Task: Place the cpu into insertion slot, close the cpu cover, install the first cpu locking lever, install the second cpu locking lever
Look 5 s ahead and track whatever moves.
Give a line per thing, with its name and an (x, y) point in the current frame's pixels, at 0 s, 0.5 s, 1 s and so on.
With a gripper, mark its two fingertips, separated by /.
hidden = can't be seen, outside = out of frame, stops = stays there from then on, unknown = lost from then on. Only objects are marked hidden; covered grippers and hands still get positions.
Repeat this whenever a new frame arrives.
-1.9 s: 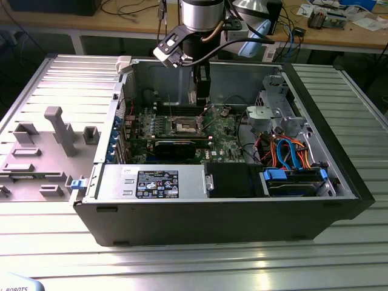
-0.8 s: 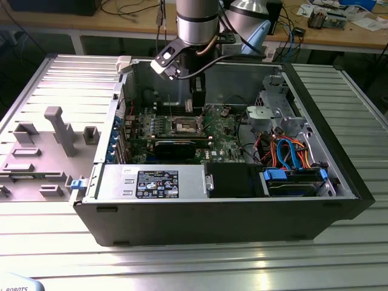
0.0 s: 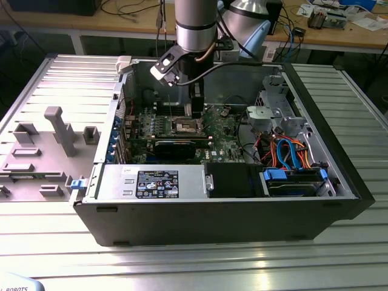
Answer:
silver CPU chip: (196, 112) (194, 115) (191, 118) (189, 120) (187, 123) stops
gripper: (196, 117)/(194, 106) (191, 121)/(190, 109) (188, 123)/(187, 111) (187, 126)/(187, 114) (187, 129)/(186, 118) (187, 132)/(186, 121) stops

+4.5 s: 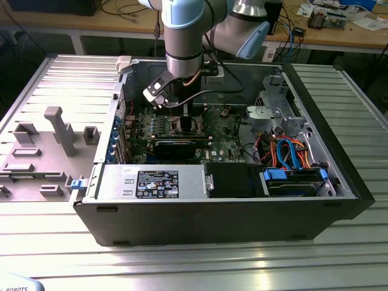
gripper: (186, 133)/(186, 122) (187, 133)/(186, 122) (187, 134)/(186, 121) (187, 133)/(186, 120) (187, 131)/(186, 118) (187, 128)/(187, 117) (187, 122)/(187, 118) (187, 119)/(187, 118) stops

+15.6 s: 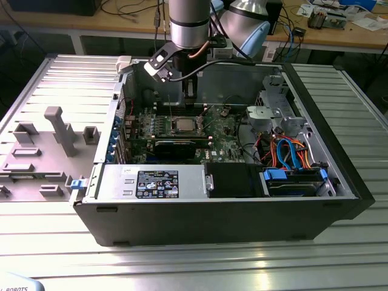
gripper: (190, 109)/(190, 109) (190, 109)/(190, 109) (190, 108)/(190, 108) (190, 108)/(190, 108) (191, 108)/(191, 108) (194, 108)/(194, 108) (193, 108)/(193, 108) (194, 107)/(194, 107) (194, 107)/(194, 106) (195, 107)/(195, 106) (198, 107)/(198, 107)

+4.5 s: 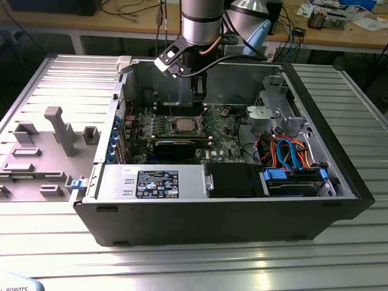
gripper: (195, 107)/(195, 106) (198, 107)/(198, 107) (199, 107)/(199, 107) (199, 107)/(199, 107) (200, 107)/(200, 107) (201, 107)/(201, 107) stops

